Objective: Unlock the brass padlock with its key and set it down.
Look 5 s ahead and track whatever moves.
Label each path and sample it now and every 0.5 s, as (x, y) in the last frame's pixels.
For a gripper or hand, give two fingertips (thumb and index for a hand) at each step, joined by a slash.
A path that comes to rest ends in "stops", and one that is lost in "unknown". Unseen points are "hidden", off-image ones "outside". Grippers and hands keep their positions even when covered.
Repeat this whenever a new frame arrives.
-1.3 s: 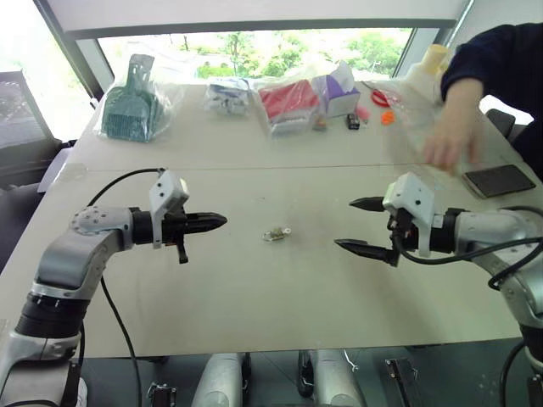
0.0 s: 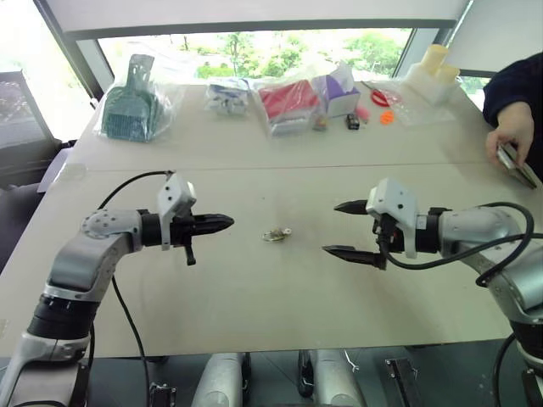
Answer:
brass padlock: (274, 235) (275, 235) (276, 235) (277, 234) (277, 214) (273, 209) (271, 209) (271, 209) (271, 206) (269, 202) (264, 203)
small silver key: (286, 231) (287, 231) (289, 231) (290, 230) (291, 213) (286, 209) (285, 209) (286, 209) (285, 207) (283, 203) (279, 205)
dark smartphone: (517, 165) (521, 155) (524, 147) (525, 139) (524, 137) (524, 137) (524, 136) (526, 134) (527, 132) (526, 134) (521, 134)
left gripper: (234, 220)/(234, 222) (251, 220)/(254, 229) (268, 219)/(272, 239) (281, 222)/(288, 241) (282, 208)/(286, 220) (278, 203)/(280, 215) (277, 203)/(279, 215) (277, 203)/(279, 215) (277, 200)/(279, 213) (276, 196)/(277, 209) (271, 198)/(272, 211)
right gripper: (333, 209)/(322, 248) (332, 209)/(320, 249) (332, 210)/(319, 250) (332, 209)/(317, 249) (317, 192)/(306, 233) (294, 187)/(289, 214) (288, 189)/(285, 213) (286, 195)/(284, 213) (283, 201)/(282, 209) (279, 201)/(280, 204) (275, 200)/(276, 207)
human hand: (519, 165)/(495, 162) (522, 151)/(502, 152) (520, 139)/(507, 145) (520, 130)/(511, 141) (521, 130)/(511, 140) (520, 129)/(511, 139) (520, 128)/(510, 138) (523, 126)/(510, 137) (524, 125)/(510, 136) (522, 125)/(509, 136) (516, 125)/(506, 136)

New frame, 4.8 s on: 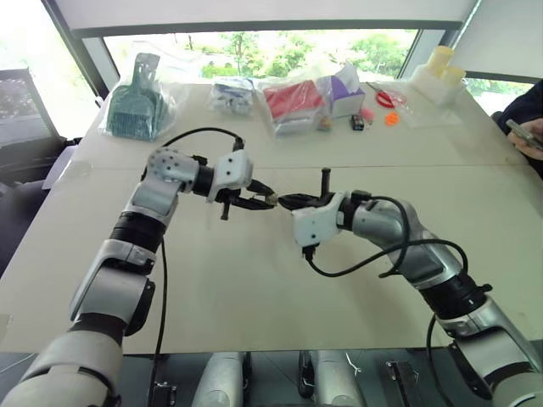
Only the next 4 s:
brass padlock: (267, 199) (264, 203) (262, 203) (261, 203) (261, 202) (263, 200) (267, 202) (280, 213) (283, 218)
small silver key: (282, 200) (277, 204) (275, 203) (274, 203) (275, 202) (276, 201) (279, 203) (290, 215) (295, 223)
dark smartphone: (525, 135) (519, 134) (516, 134) (513, 136) (511, 138) (513, 136) stops
left gripper: (274, 193)/(275, 206) (271, 197)/(271, 210) (270, 196)/(270, 209) (263, 184)/(263, 203) (257, 180)/(257, 198) (258, 198)/(258, 203) (252, 199)/(252, 201) (241, 202)/(241, 204) (242, 212)/(242, 214)
right gripper: (277, 198)/(278, 202) (273, 199)/(274, 207) (269, 198)/(271, 207) (267, 198)/(270, 207) (267, 197)/(270, 206) (269, 196)/(272, 205) (271, 198)/(275, 207) (285, 207)/(288, 220) (293, 202)/(295, 237)
human hand: (520, 126)/(508, 137) (514, 125)/(505, 136) (511, 125)/(504, 136) (508, 127)/(504, 139) (507, 129)/(505, 144) (511, 126)/(510, 147) (512, 125)/(511, 149) (512, 126)/(512, 150) (514, 127)/(515, 152)

